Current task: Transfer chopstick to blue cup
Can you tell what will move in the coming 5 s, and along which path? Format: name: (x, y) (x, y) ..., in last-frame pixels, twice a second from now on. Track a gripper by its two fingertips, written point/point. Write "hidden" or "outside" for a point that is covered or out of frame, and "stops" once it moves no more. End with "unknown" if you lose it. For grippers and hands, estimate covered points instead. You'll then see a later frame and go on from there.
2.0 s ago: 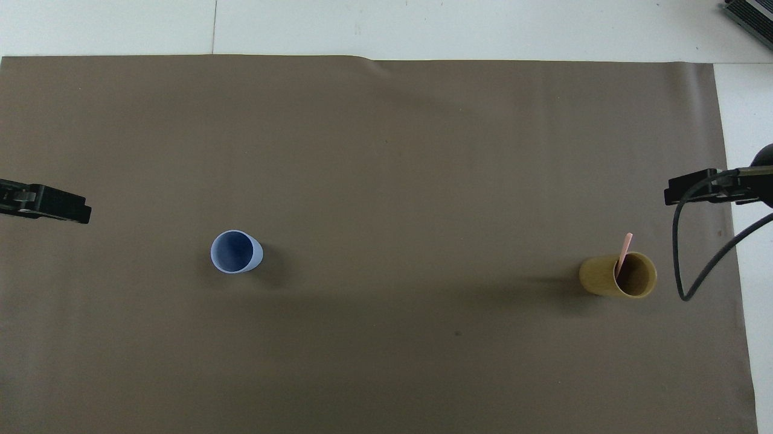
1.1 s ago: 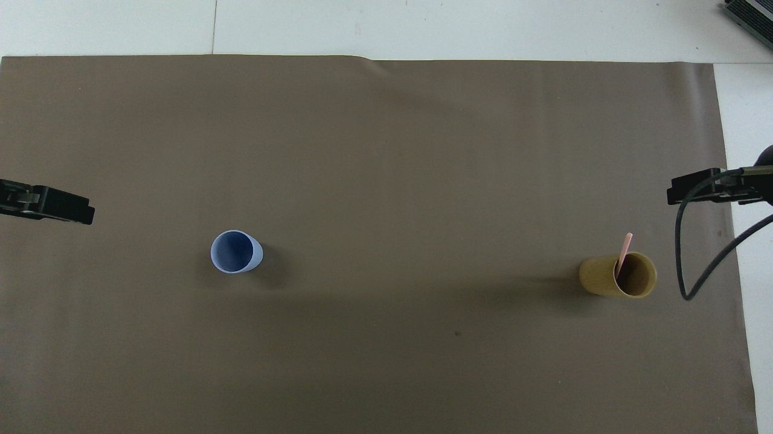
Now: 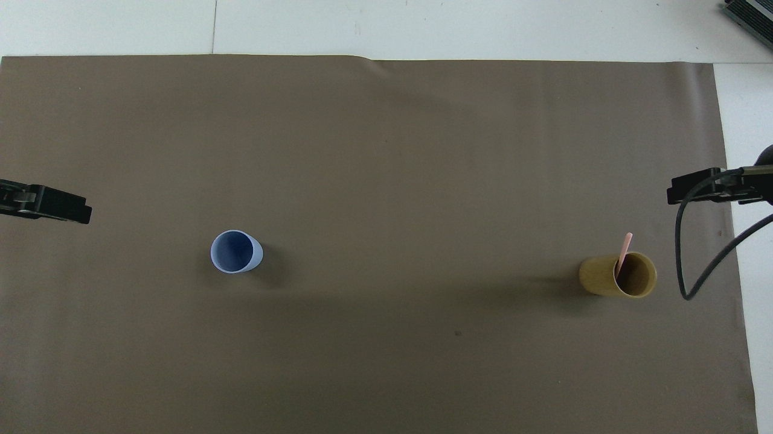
blue cup: (237, 252) (237, 252) (237, 252) (237, 252) (237, 252) (237, 253) (242, 245) (302, 245) (367, 257) (380, 260) (386, 258)
robot's left gripper: (81, 214)/(10, 207) (81, 214)/(9, 207) (100, 220)/(33, 214) (184, 233)/(131, 233) (235, 256)/(188, 257) (231, 262)/(203, 263) (217, 243)/(215, 243) (289, 242)/(286, 242) (352, 257)/(350, 257) (360, 260)/(358, 260) (364, 256)/(362, 256)
robot's right gripper: (740, 196)/(673, 196) (740, 196)/(673, 196) (740, 196)/(673, 196) (740, 196)/(673, 196) (740, 196)/(673, 196) (740, 196)/(673, 196) (739, 196)/(672, 196) (738, 187)/(672, 188) (727, 192)/(662, 189) (698, 208)/(638, 203) (662, 224)/(613, 231)

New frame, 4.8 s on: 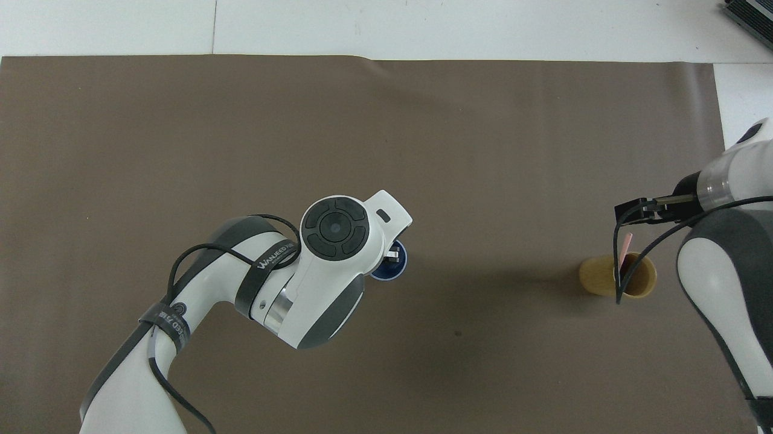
pink chopstick: (620, 262) (620, 262) (620, 262) (629, 257) (659, 248) (579, 244) (491, 243) (431, 237) (407, 239) (402, 253) (398, 252)
robot's left gripper: (365, 256)/(362, 256) (364, 255)/(362, 255) (363, 238)/(327, 239) (287, 206)/(236, 208) (172, 204)/(119, 198) (116, 200)/(59, 191) (72, 196)/(5, 185) (64, 201)/outside (61, 205)/outside (61, 207)/outside (56, 207)/outside
robot's right gripper: (675, 215)/(620, 219) (648, 232)/(612, 242) (639, 231)/(622, 237) (652, 219)/(647, 221) (689, 210)/(683, 211) (631, 215)/(625, 214) (522, 216)/(517, 213) (459, 212)/(454, 209) (435, 219)/(430, 216) (426, 239)/(422, 237) (437, 244)/(420, 234)

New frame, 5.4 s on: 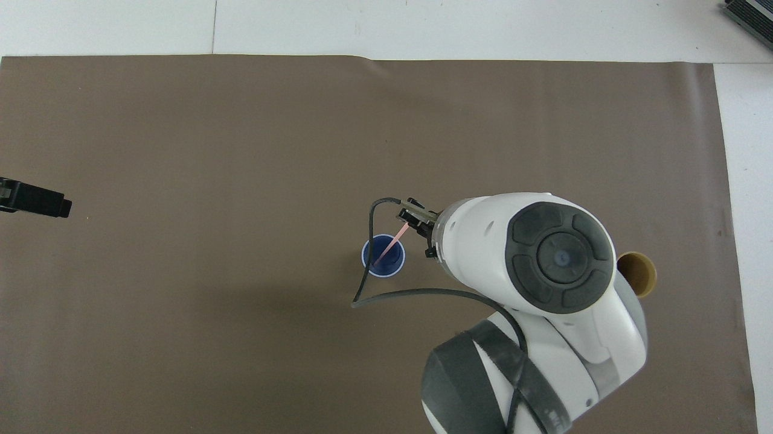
robot's left gripper: (59, 207)/outside (49, 207)/outside (45, 207)/outside stops
robot's right gripper: (456, 245)/(416, 221) (567, 236)/(507, 211) (642, 225)/(574, 221) (686, 217)/(617, 225) (699, 215)/(629, 223) (706, 214)/(636, 221) (706, 214)/(636, 221) (706, 214)/(636, 221) (706, 214)/(636, 221) (707, 214)/(637, 221) (710, 201)/(640, 207)

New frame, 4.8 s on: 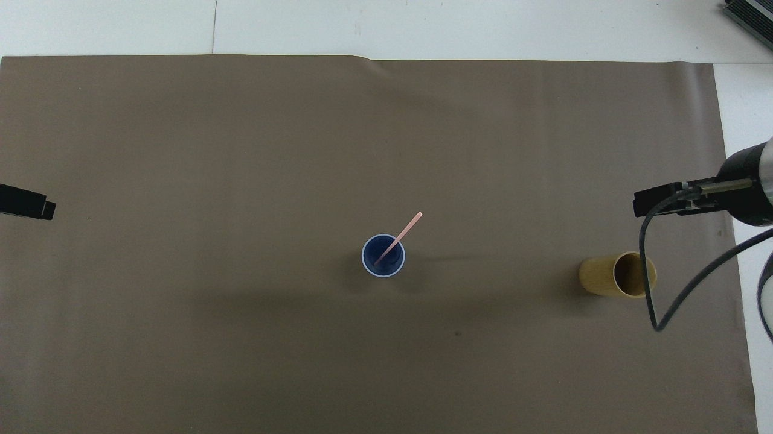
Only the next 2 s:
robot's right gripper: (709, 202)/(639, 208) (710, 194)/(640, 200) (712, 192)/(642, 198) (740, 198)/(669, 200) (738, 205)/(667, 207)

